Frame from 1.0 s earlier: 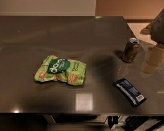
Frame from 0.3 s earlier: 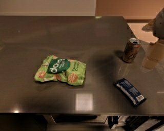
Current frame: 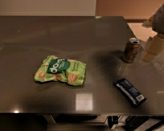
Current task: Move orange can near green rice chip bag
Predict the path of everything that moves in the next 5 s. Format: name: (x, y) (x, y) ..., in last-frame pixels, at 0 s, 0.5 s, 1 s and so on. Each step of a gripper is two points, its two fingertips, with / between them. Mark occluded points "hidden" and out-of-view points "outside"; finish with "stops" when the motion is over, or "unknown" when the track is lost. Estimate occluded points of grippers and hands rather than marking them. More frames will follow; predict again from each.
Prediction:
orange can: (131, 50) (131, 50) (131, 50) (131, 50) (131, 50) (131, 50) (128, 49) (121, 50) (112, 54) (105, 61) (99, 65)
robot gripper: (143, 63)/(143, 25) (141, 58)/(143, 25) (139, 57)/(143, 27) (137, 56)/(142, 31) (136, 56)/(141, 34) (132, 53)/(135, 39) (128, 51)/(130, 41) (122, 52)/(124, 42) (114, 56)/(115, 44) (107, 63)/(108, 50) (101, 68)/(100, 53)

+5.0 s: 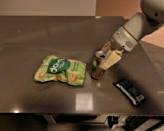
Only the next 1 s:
orange can: (99, 65) (96, 66) (95, 67)
robot gripper: (101, 68)/(100, 53) (99, 69)/(98, 54) (97, 70)/(96, 54)

